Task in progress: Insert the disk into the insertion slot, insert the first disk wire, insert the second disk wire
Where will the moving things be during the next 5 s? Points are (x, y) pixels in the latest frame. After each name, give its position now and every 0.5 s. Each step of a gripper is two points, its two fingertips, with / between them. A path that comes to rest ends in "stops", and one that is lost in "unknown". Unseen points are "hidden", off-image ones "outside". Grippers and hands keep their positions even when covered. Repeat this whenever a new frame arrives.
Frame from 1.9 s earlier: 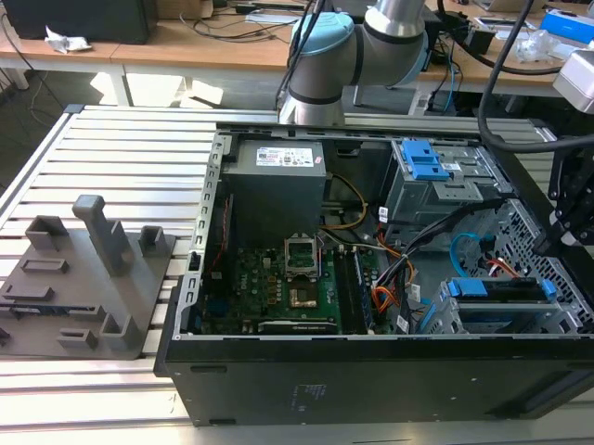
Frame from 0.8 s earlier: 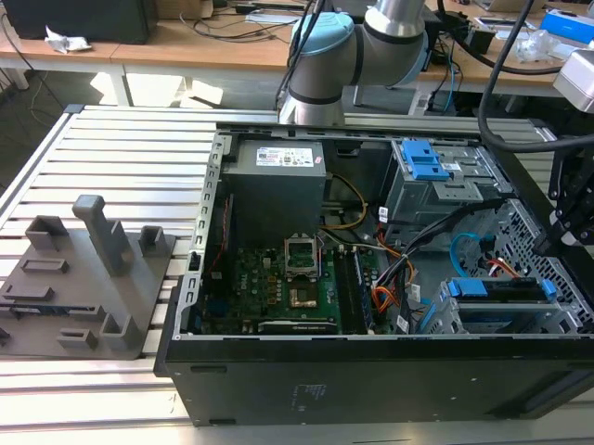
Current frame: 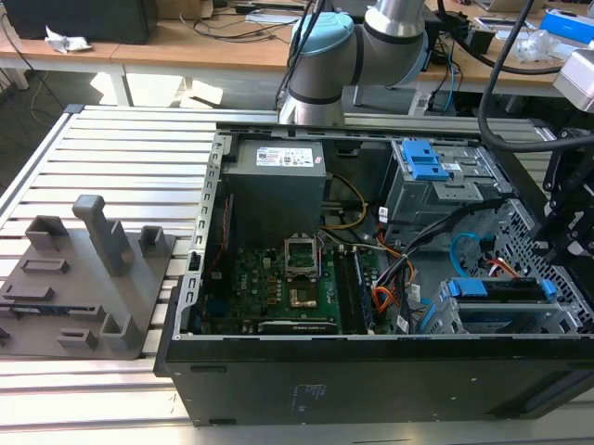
gripper: (540, 237)/(553, 258) (527, 237)/(539, 258) (521, 237)/(534, 258) (518, 237)/(530, 258) (511, 237)/(522, 258) (503, 235)/(515, 256) (498, 226)/(509, 246) (492, 220)/(503, 239) (482, 223)/(494, 242) (476, 230)/(488, 248) (475, 236)/(488, 255)

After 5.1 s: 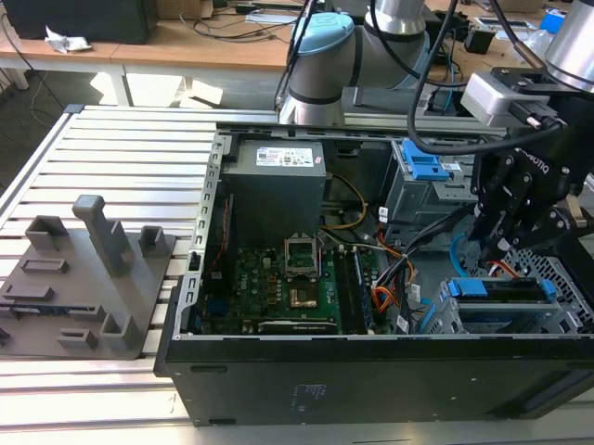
gripper: (475, 237)/(488, 255) (475, 238)/(487, 255) (479, 245)/(482, 249) (479, 245)/(482, 249) (484, 255)/(487, 260) (491, 269)/(494, 274) stops

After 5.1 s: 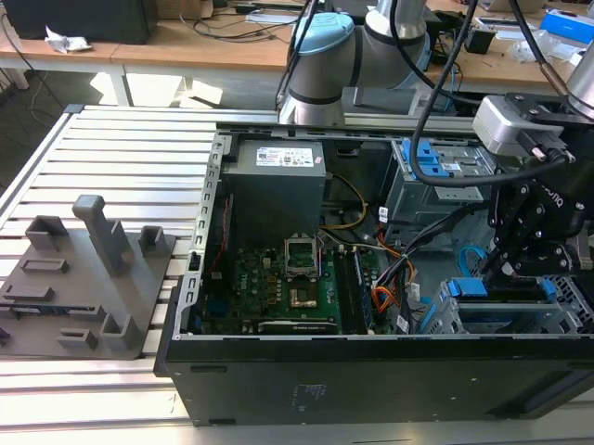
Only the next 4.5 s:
gripper: (490, 272)/(492, 277) (495, 273)/(497, 277) (499, 271)/(501, 276) (500, 271)/(503, 276) (501, 272)/(503, 277) (500, 274)/(503, 278) (499, 275)/(502, 279) (499, 270)/(505, 281) (513, 260)/(515, 264) (521, 253)/(522, 254)

